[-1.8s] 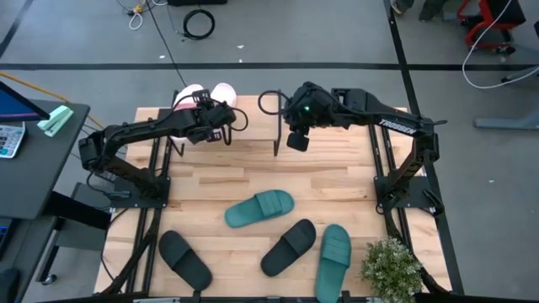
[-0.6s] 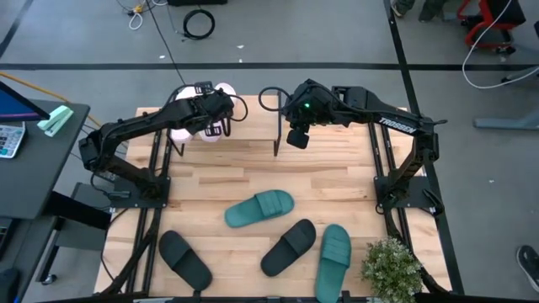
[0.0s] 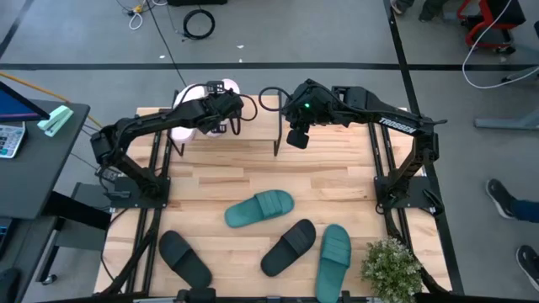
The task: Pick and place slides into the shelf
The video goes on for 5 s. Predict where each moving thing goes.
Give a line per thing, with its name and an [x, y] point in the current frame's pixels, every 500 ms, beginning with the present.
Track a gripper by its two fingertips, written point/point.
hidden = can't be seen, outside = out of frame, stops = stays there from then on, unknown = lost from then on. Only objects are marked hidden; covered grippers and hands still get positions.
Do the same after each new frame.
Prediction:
pink slide: [221, 108] [218, 109] [215, 111] stops
robot's left gripper: [222, 97]/[222, 103] [220, 98]/[220, 99] [217, 99]/[217, 99] [207, 101]/[207, 101] [203, 99]/[203, 99] [203, 100]/[204, 104] [205, 101]/[206, 110] [203, 119]/[206, 131] [231, 174]/[229, 185] [256, 192]/[252, 200] [257, 188]/[253, 195]
robot's right gripper: [286, 120]/[289, 112] [286, 120]/[289, 112] [286, 120]/[289, 112] [286, 120]/[289, 112] [286, 120]/[289, 112] [286, 120]/[289, 112] [285, 122]/[288, 114] [287, 166]/[288, 159] [303, 201]/[304, 195] [305, 210]/[306, 204] [305, 211]/[307, 205]

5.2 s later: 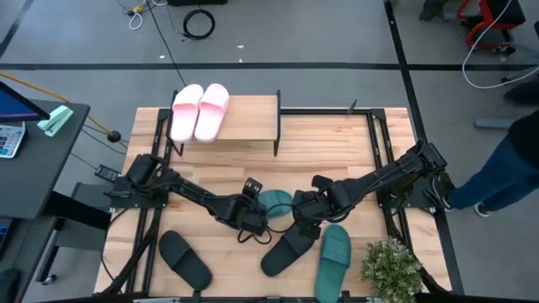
teal slide: [259, 208] [260, 208] [262, 202] [263, 188] [264, 174] [246, 120] [242, 108] stops
robot's left gripper: [256, 190]/[253, 197] [263, 198]/[260, 204] [275, 198]/[272, 205] [276, 191]/[276, 192] [258, 164]/[259, 165] [237, 106]/[238, 107] [236, 96]/[236, 96] [232, 93]/[232, 94] [228, 97]/[229, 98] [227, 97]/[232, 106] [228, 97]/[232, 106]
robot's right gripper: [305, 211]/[307, 205] [305, 211]/[307, 205] [305, 210]/[306, 204] [305, 209]/[306, 203] [304, 207]/[306, 201] [303, 206]/[305, 200] [303, 204]/[304, 198] [303, 204]/[304, 198] stops

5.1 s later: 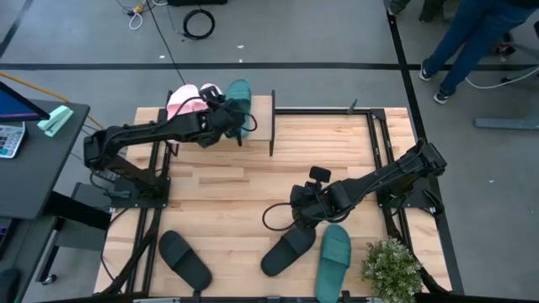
robot's left gripper: [226, 96]/[231, 105] [210, 97]/[210, 97] [208, 109]/[208, 110] [208, 109]/[208, 110] [208, 109]/[208, 110] [208, 109]/[208, 110] [207, 110]/[208, 110] [208, 110]/[208, 110] [205, 114]/[205, 114] [214, 131]/[215, 133] [214, 131]/[215, 132]
robot's right gripper: [299, 195]/[301, 189] [277, 155]/[277, 155] [266, 103]/[266, 102] [253, 106]/[253, 106] [255, 111]/[255, 111] [249, 109]/[249, 109] [243, 110]/[243, 110] [243, 112]/[243, 112] [248, 109]/[248, 109] [284, 176]/[284, 176] [313, 230]/[313, 227]

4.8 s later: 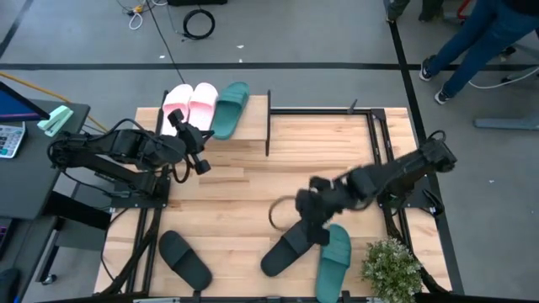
teal slide: [333, 263] [333, 263] [333, 263] [332, 263] [332, 263] [332, 263] [331, 252] [330, 245] [331, 244] [329, 240] [325, 229]
robot's left gripper: [215, 132]/[215, 132] [215, 132]/[215, 132] [214, 131]/[215, 133] [214, 132]/[214, 133] [214, 132]/[214, 132] [220, 137]/[220, 138] [225, 141]/[226, 142] stops
robot's right gripper: [301, 218]/[301, 217] [326, 233]/[328, 226] [331, 264]/[333, 256] [337, 270]/[340, 262] [338, 269]/[341, 261] [339, 266]/[340, 261] [335, 250]/[336, 246] [335, 242]/[336, 239] [330, 243]/[331, 239] [331, 241]/[333, 232] [323, 220]/[325, 213]

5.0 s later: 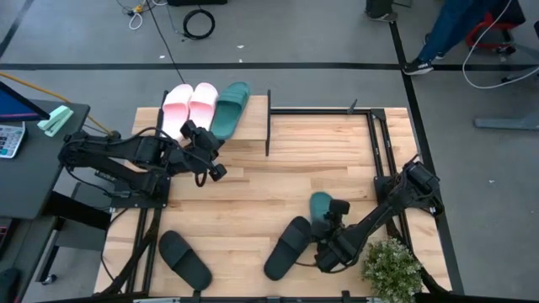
teal slide: [325, 229] [297, 196] [268, 163] [261, 144] [259, 127] [256, 111] [255, 108] [264, 113] [273, 122] [277, 126] [277, 125]
robot's left gripper: [225, 141]/[225, 142] [224, 142]/[225, 143] [224, 146]/[225, 148] [220, 137]/[221, 138] [220, 136]/[221, 137] [217, 127]/[218, 128] [216, 89]/[220, 94] [228, 89]/[228, 94] [233, 89]/[232, 97] [235, 93]/[234, 102] [232, 96]/[232, 105]
robot's right gripper: [323, 220]/[325, 213] [314, 191]/[314, 191] [280, 148]/[281, 147] [255, 97]/[255, 97] [260, 95]/[260, 94] [259, 95]/[259, 94] [258, 97]/[258, 97] [265, 98]/[265, 98] [274, 115]/[275, 114] [277, 110]/[278, 110] [277, 111]/[278, 110]

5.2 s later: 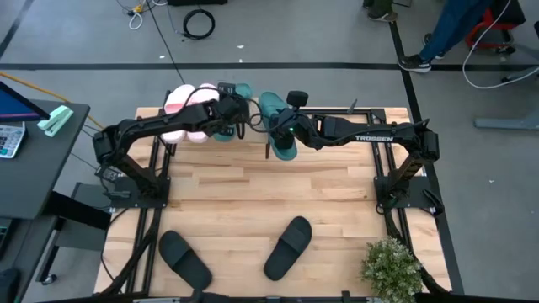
teal slide: [231, 112] [230, 110] [229, 109] [227, 107] [226, 105] [223, 101] [222, 102] [223, 110] [223, 111] [228, 120] [226, 116]
teal slide: [277, 125] [273, 126] [269, 127] [265, 128] [259, 121] [255, 116] [257, 117] [259, 98] [256, 106] stops
robot's left gripper: [234, 97]/[234, 106] [232, 91]/[233, 100] [232, 90]/[233, 96] [224, 90]/[224, 90] [218, 88]/[219, 89] [217, 87]/[218, 89] [217, 90]/[217, 91] [220, 94]/[220, 95] [220, 94]/[220, 95] [226, 102]/[226, 103] [218, 101]/[219, 101]
robot's right gripper: [278, 111]/[278, 110] [277, 111]/[278, 110] [277, 112]/[277, 111] [266, 112]/[267, 111] [255, 106]/[255, 105] [252, 98]/[252, 97] [256, 94]/[256, 94] [263, 82]/[264, 82] [258, 90]/[259, 89] stops

